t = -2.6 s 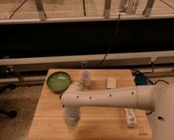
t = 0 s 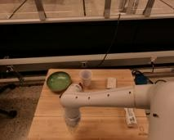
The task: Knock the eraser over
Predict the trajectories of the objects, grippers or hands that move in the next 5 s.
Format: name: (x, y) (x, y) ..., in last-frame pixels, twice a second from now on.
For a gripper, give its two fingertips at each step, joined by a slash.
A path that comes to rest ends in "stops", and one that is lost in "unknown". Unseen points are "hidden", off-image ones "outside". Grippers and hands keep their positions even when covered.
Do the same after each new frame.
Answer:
black eraser: (65, 100) (65, 100) (65, 100) (65, 100) (65, 100) (65, 100) (65, 100) (65, 100) (63, 99) (59, 98) (58, 100)
robot's right gripper: (70, 132)/(69, 131) (71, 133)/(69, 131) (72, 133)/(69, 130) (75, 122)/(74, 121) (78, 114)/(77, 113) (77, 108)/(77, 107) (73, 106)/(72, 105) (69, 102)/(68, 101) (65, 100)/(64, 99) (61, 96)/(60, 95) (60, 96)/(59, 95)

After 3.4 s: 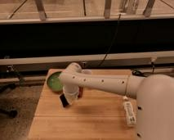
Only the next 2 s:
black eraser: (65, 100) (63, 99) (60, 97) (58, 100) (58, 100)
robot's right gripper: (69, 102)/(68, 102) (66, 100)/(65, 100) (62, 97)/(61, 96) (60, 95)/(59, 95) (56, 100)/(55, 99)

